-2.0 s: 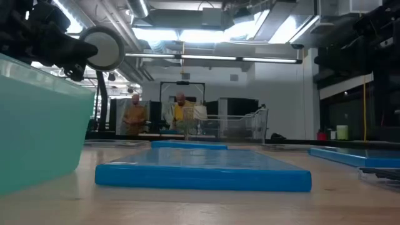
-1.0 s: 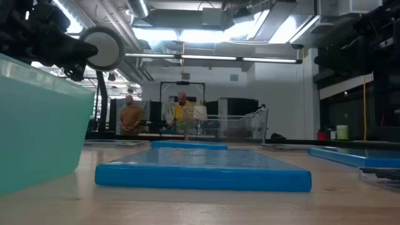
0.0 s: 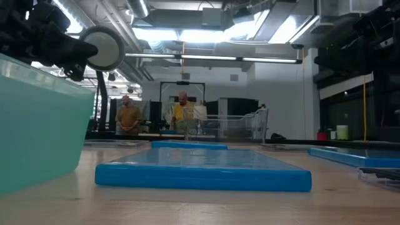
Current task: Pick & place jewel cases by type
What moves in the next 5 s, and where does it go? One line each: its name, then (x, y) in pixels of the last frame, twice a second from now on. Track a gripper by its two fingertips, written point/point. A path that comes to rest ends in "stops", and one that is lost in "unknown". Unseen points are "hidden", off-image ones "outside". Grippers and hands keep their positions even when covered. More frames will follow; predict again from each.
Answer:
robot's left gripper: (97, 53)/(97, 52) (97, 53)/(97, 52) (97, 53)/(97, 52) (97, 53)/(97, 52) (97, 53)/(97, 52) (105, 54)/(105, 54) (109, 56)/(109, 56) (110, 59)/(110, 58) (108, 43)/(108, 42) outside (160, 3)/(160, 1)
robot's right gripper: (315, 59)/(315, 59) (315, 59)/(315, 59) (315, 59)/(315, 59) (315, 59)/(315, 59) (314, 53)/(314, 53) (312, 51)/(312, 51) (313, 49)/(312, 49) (313, 52)/(313, 52) (317, 35)/(317, 36) outside (341, 14)/(341, 15)

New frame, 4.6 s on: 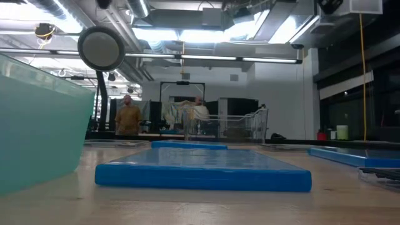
robot's left gripper: outside (161, 25)/(161, 23) (154, 70)/(155, 65) (152, 71)/(155, 59) (128, 93)/(133, 77) (116, 117)/(126, 103) (147, 113)/(164, 95) (158, 111)/(174, 96) (152, 125)/(168, 110) (141, 136)/(156, 122) (129, 145)/(151, 127)
robot's right gripper: outside (344, 29)/(344, 30) (370, 60)/(369, 61) (361, 61)/(360, 62) (346, 76)/(345, 77) (329, 112)/(328, 113) (322, 128)/(321, 128) (325, 128)/(324, 128) (301, 128)/(300, 128) (294, 152)/(293, 152) (283, 160)/(282, 160)

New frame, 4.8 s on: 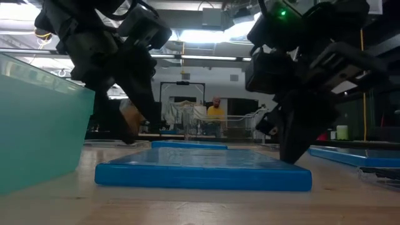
blue Blu-ray case: (202, 166) (215, 167) (214, 153) (203, 127) (192, 102) (175, 21) hidden hidden hidden hidden hidden
robot's left gripper: (130, 142)/(151, 124) (135, 161)/(158, 142) (170, 156)/(192, 130) (192, 134)/(208, 112) (190, 93)/(191, 92) outside outside outside outside outside outside
robot's right gripper: (286, 160)/(285, 161) (283, 160)/(283, 160) (284, 160)/(283, 161) (276, 159)/(276, 159) (281, 153)/(281, 153) (252, 61)/(251, 61) outside outside outside/(254, 0) (255, 2)/(255, 3) outside

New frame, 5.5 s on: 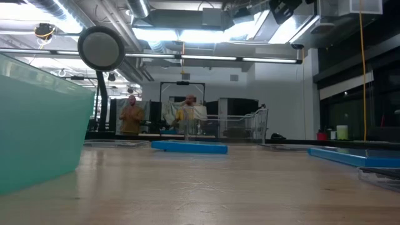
robot's left gripper: outside outside outside outside outside outside outside outside outside (97, 59)/(87, 43) (158, 63)/(165, 54)
robot's right gripper: outside outside (264, 1)/(264, 2) outside/(265, 0) (275, 5)/(274, 6) (275, 6)/(275, 6) (272, 11)/(272, 11) (271, 13)/(270, 14) (271, 13)/(271, 14) (269, 17)/(269, 17) (265, 42)/(265, 42)

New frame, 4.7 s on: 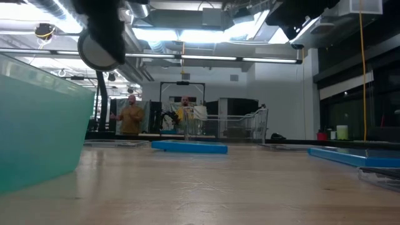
blue Blu-ray case: (189, 146) (189, 146) (189, 146) (189, 146) (189, 146) (190, 146) (191, 146) (195, 147) (201, 147) (204, 148) (206, 138)
robot's left gripper: (123, 64)/(123, 54) (173, 64)/(185, 54) (176, 81)/(189, 74) (177, 100)/(190, 95) (167, 118)/(180, 113) (162, 128)/(175, 123) (166, 144)/(180, 139) (171, 146)/(185, 140) (177, 143)/(191, 136) (181, 142)/(195, 133) (185, 125)/(199, 115)
robot's right gripper: (267, 20)/(267, 20) (262, 76)/(262, 76) (255, 102)/(255, 103) (249, 107)/(249, 107) (245, 119)/(245, 119) (243, 133)/(243, 133) (239, 139)/(239, 139) (237, 139)/(237, 139) (242, 148)/(242, 148) (242, 153)/(242, 153) (242, 153)/(242, 153)

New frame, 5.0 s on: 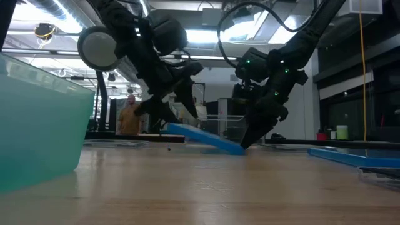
blue Blu-ray case: (206, 138) (214, 119) (212, 122) (209, 124) (201, 71) (192, 5) hidden hidden hidden hidden hidden
robot's left gripper: (185, 125)/(199, 115) (201, 102)/(213, 89) (188, 113)/(199, 104) (193, 108)/(195, 106) (186, 52)/(187, 51) outside outside outside outside outside outside
robot's right gripper: (242, 153)/(242, 153) (239, 152)/(239, 152) (240, 152)/(240, 152) (243, 145)/(243, 145) (248, 75)/(248, 75) (256, 36)/(256, 36) (252, 10)/(252, 10) outside stops

